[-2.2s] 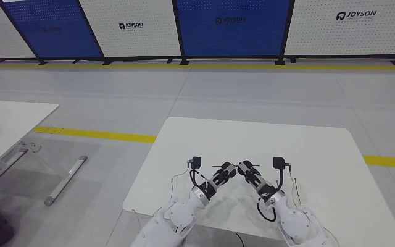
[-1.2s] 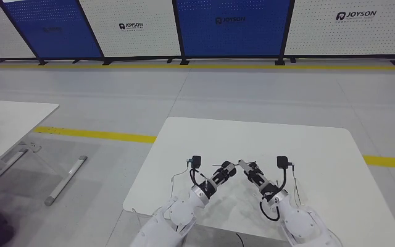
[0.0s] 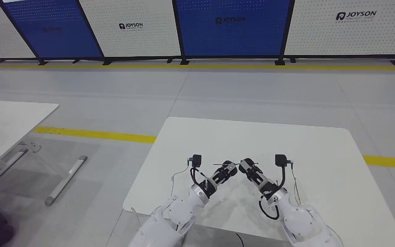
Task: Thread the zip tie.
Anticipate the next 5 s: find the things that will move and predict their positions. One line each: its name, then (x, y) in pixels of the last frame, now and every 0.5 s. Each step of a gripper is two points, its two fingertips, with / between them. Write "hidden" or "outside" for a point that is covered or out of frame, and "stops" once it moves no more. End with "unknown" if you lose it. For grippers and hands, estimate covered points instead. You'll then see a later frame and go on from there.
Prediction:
black zip tie: (225, 164) (225, 164) (225, 164) (226, 162) (226, 162) (225, 161) (224, 156) (225, 155) (226, 156) stops
black zip tie: (246, 164) (245, 164) (244, 164) (246, 162) (246, 162) (246, 157) (242, 150) (241, 149) (243, 150) (245, 151) (246, 152)
robot's left gripper: (234, 163)/(234, 163) (235, 163)/(235, 163) (233, 164)/(236, 162) (233, 161)/(234, 160) (233, 159)/(233, 159) (232, 157)/(232, 157) (228, 152)/(228, 152) (228, 152)/(228, 152) (231, 153)/(231, 153) stops
robot's right gripper: (239, 161)/(239, 161) (237, 162)/(237, 162) (238, 162)/(238, 162) (240, 160)/(240, 160) (240, 159)/(240, 160) (238, 158)/(245, 161) (244, 159)/(255, 164) (241, 161)/(263, 162) (235, 164)/(255, 162) (237, 160)/(256, 159) (235, 161)/(245, 160)

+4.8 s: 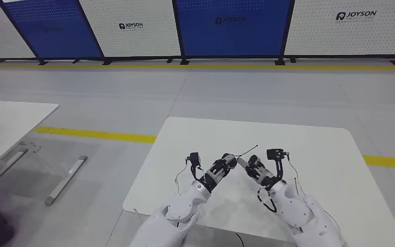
black zip tie: (227, 157) (228, 158) (230, 159) (230, 159) (230, 160) (230, 160) (232, 160) (234, 160) (233, 159) (215, 155) (204, 155)
black zip tie: (246, 152) (247, 154) (248, 155) (248, 155) (247, 156) (244, 157) (243, 158) (238, 159) (237, 159) (218, 155) (206, 155)
robot's left gripper: (233, 154)/(233, 154) (234, 156)/(234, 156) (235, 157)/(235, 157) (235, 156)/(235, 156) (236, 158)/(236, 157) (236, 157)/(236, 157) (239, 157)/(239, 157) (242, 156)/(242, 156) (243, 157)/(243, 157) (221, 150)/(221, 150) (207, 150)/(207, 150)
robot's right gripper: (235, 160)/(249, 160) (234, 162)/(244, 161) (235, 163)/(241, 162) (235, 161)/(241, 160) (236, 160)/(241, 159) (238, 160)/(238, 160) (236, 162)/(237, 162) (236, 163)/(236, 163) (236, 163)/(236, 163) (254, 152)/(263, 153) (323, 149)/(303, 159)

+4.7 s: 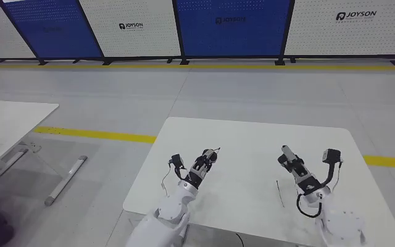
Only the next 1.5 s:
robot's right gripper: (282, 147)/(281, 154) (328, 150)/(304, 160) (349, 146)/(325, 157) (343, 145)/(324, 158)

